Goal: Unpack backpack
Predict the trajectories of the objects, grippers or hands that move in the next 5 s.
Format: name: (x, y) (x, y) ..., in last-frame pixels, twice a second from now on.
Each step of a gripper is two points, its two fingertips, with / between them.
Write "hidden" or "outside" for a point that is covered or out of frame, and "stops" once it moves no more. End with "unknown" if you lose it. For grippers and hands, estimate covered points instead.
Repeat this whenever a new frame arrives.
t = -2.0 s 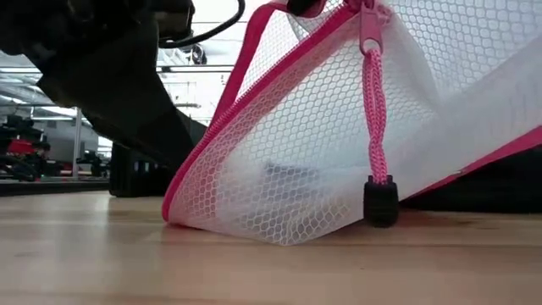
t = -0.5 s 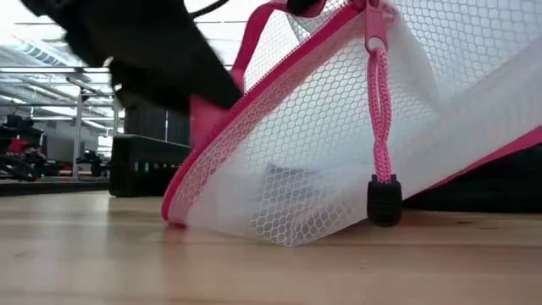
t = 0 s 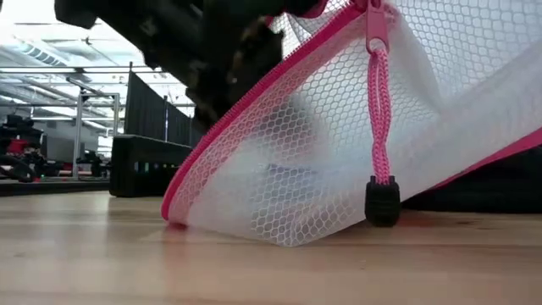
white mesh pouch with pink zipper: (373, 114) (373, 114) (372, 114) (372, 114) (372, 114) (358, 111) (356, 119) (345, 115) (342, 119) stops
pink highlighter: (290, 140) (262, 165) (257, 169) (257, 169) (257, 169) (240, 165) (235, 166) (226, 163) (222, 160) stops
left gripper: (275, 150)/(306, 134) (256, 152)/(310, 126) (252, 66)/(263, 30) (223, 48)/(226, 21) outside (263, 41)/(252, 8) (304, 72)/(244, 55) (314, 54)/(266, 48) (321, 51)/(295, 49) (324, 52)/(309, 51) (327, 52)/(313, 51)
right gripper: (291, 12)/(302, 10) (293, 11)/(303, 9) (291, 11)/(302, 9) (293, 12)/(303, 11) (292, 12)/(302, 10) (276, 3)/(286, 3) outside outside outside (448, 31)/(415, 0) (444, 38)/(413, 2)

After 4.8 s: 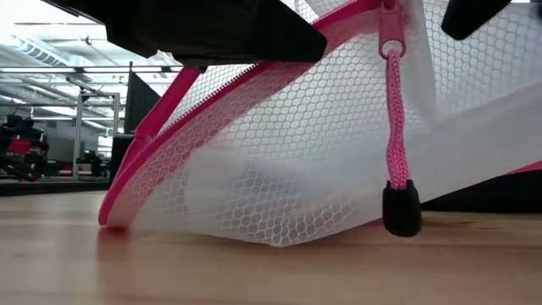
white mesh pouch with pink zipper: (343, 123) (342, 123) (340, 124) (339, 124) (339, 127) (329, 131) (321, 134) (323, 135) (326, 135) (332, 141) (339, 144)
left gripper: (325, 50)/(311, 49) (331, 55)/(316, 53) (336, 60)/(321, 58) (341, 65)/(327, 63) (343, 73)/(329, 71) (334, 39)/(318, 37) (329, 5)/(312, 5) (337, 18)/(321, 19) (344, 31)/(329, 33) (332, 78)/(319, 75) (332, 86)/(319, 83)
right gripper: (450, 35)/(415, 0) (436, 43)/(411, 6) (422, 70)/(405, 26) (395, 99)/(397, 57) (370, 86)/(384, 61) (368, 80)/(381, 63) (370, 76)/(381, 61) (363, 73)/(374, 59) (355, 70)/(366, 56) (351, 80)/(359, 65) (368, 85)/(370, 64)

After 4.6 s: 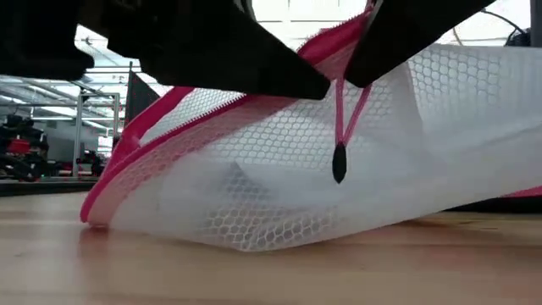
white mesh pouch with pink zipper: (334, 142) (340, 145) (346, 147) (352, 148) (357, 144) (360, 134) (359, 91) (352, 91) (337, 89) (323, 86) (313, 86)
left gripper: (329, 89)/(316, 85) (333, 86)/(320, 82) (337, 82)/(324, 79) (342, 81)/(328, 78) (347, 87)/(333, 84) (346, 88)/(331, 86) (347, 0)/(330, 0) outside outside outside (285, 21)/(275, 8)
right gripper: (351, 82)/(358, 68) (372, 85)/(373, 63) (393, 88)/(387, 59) (405, 100)/(396, 61) (378, 149)/(382, 91) (374, 144)/(377, 119) (420, 54)/(412, 46) (387, 59)/(379, 52) (349, 63)/(341, 54) (316, 63)/(309, 53) (302, 53)/(296, 44)

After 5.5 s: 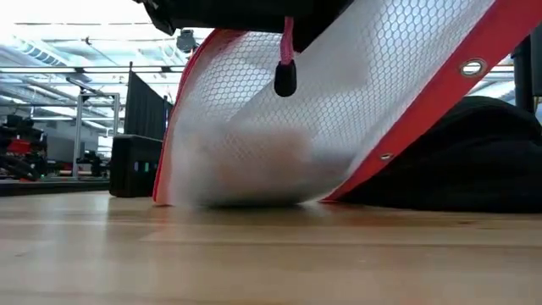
white mesh pouch with pink zipper: (313, 86) (317, 86) (325, 93) (334, 100) (341, 105) (344, 102) (347, 99) (349, 97) stops
pink highlighter: (257, 161) (263, 162) (247, 169) (231, 177) (218, 183) (216, 184) (214, 185) stops
left gripper: (316, 4)/(298, 25) (305, 25)/(296, 29) (263, 48)/(260, 48) (222, 70)/(224, 66) (189, 88)/(196, 81) outside outside outside outside outside outside
right gripper: (299, 52)/(294, 43) (306, 48)/(300, 41) (331, 45)/(324, 38) (355, 42)/(348, 35) (375, 39)/(367, 32) outside outside outside outside outside outside

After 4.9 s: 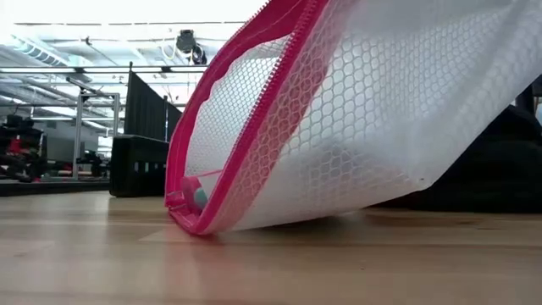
white mesh pouch with pink zipper: (350, 95) (346, 93) (346, 94) (349, 97) (354, 107) (369, 122) (381, 134) (381, 134) (382, 136) stops
left gripper: outside outside outside (252, 12)/(246, 8) (252, 16)/(246, 13) (256, 19)/(250, 16) (259, 22)/(253, 19) (259, 22)/(253, 19) (256, 24)/(249, 21) (253, 27)/(246, 22) (239, 35)/(231, 30)

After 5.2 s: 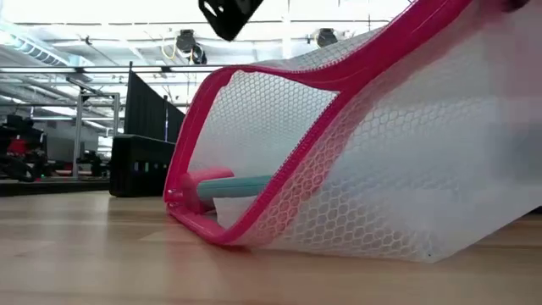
white mesh pouch with pink zipper: (384, 138) (377, 130) (374, 127) (373, 125) (372, 125) (371, 123) (370, 122) (364, 116) stops
teal marker: (252, 186) (248, 188) (247, 188) (246, 188) (246, 188) (246, 187) (246, 187) (238, 187) stops
left gripper: (230, 40)/(222, 35) (331, 86)/(193, 115) (387, 112)/(302, 152) (420, 129)/(367, 171) (428, 126)/(376, 160) (451, 112)/(395, 146) (464, 130)/(407, 162) (473, 119)/(412, 154) (468, 136)/(409, 166) (461, 147)/(411, 172) (452, 156)/(414, 176)
right gripper: (511, 10)/(503, 4) (434, 37)/(423, 28) (421, 42)/(410, 33) (413, 45)/(402, 36) (410, 43)/(399, 34) (407, 39)/(396, 31) (397, 39)/(386, 30) (379, 25)/(368, 17) (372, 30)/(362, 23) (368, 33)/(358, 25) (365, 35)/(355, 27)

